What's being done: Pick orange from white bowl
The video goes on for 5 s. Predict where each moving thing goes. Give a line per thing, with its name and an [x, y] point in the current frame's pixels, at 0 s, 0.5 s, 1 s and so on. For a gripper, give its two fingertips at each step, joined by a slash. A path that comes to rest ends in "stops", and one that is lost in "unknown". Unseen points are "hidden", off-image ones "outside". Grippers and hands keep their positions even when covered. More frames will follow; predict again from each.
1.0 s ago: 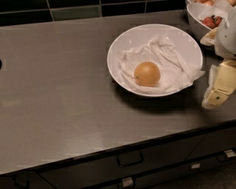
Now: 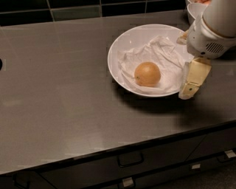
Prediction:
robot gripper: [183, 97]/[178, 41] [173, 91]/[165, 39] [166, 86]/[156, 38] [162, 85]/[151, 43] [163, 86]/[152, 41] [159, 85]/[149, 47] [154, 83]/[146, 56] [152, 83]/[145, 60] [151, 85]/[144, 61] [149, 86]/[142, 63] [147, 87]/[141, 64]

